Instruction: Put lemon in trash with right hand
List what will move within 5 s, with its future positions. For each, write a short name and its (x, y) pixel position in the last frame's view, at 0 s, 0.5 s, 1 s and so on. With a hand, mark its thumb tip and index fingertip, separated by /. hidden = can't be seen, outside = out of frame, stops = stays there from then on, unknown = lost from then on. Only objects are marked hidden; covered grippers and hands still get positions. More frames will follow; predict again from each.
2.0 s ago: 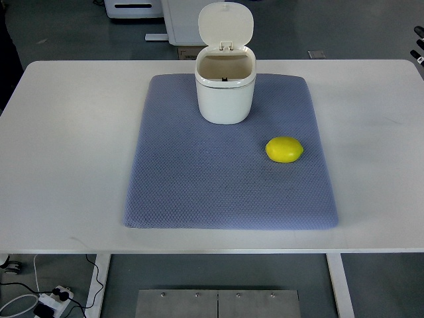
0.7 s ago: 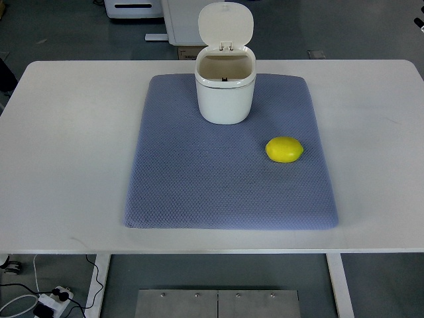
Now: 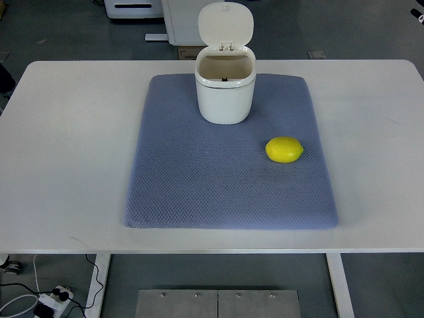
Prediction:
yellow lemon: (284, 150) (284, 150) (284, 150) (284, 150) (284, 150) (284, 150) (284, 150) (284, 150) (284, 149) (283, 147) (280, 142)
black and white robot hand: (412, 11)/(415, 0) (397, 26)/(395, 4) (358, 30)/(370, 9) (321, 84)/(324, 54) (301, 133)/(297, 98) (300, 151)/(293, 117) (294, 160)/(287, 127) (289, 163)/(281, 130) (287, 161)/(279, 132) (285, 158)/(276, 133) (281, 152)/(274, 128)

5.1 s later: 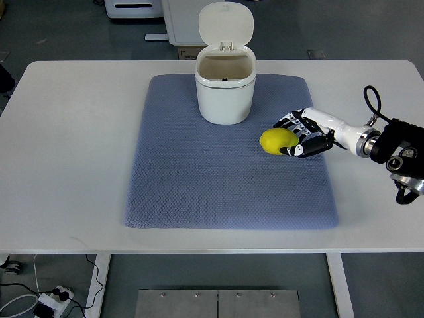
yellow lemon: (279, 141) (302, 113) (305, 59) (259, 45) (227, 39) (219, 42) (217, 48) (217, 51) (230, 80) hidden hidden
black and white robot hand: (280, 150)/(273, 127) (303, 123)/(296, 98) (306, 69)/(300, 43) (260, 54)/(254, 29) (227, 47)/(223, 23) (218, 49)/(216, 26) (216, 55)/(215, 33) (216, 58)/(215, 36) (219, 63)/(217, 38) (245, 66)/(244, 38) (274, 68)/(275, 37)

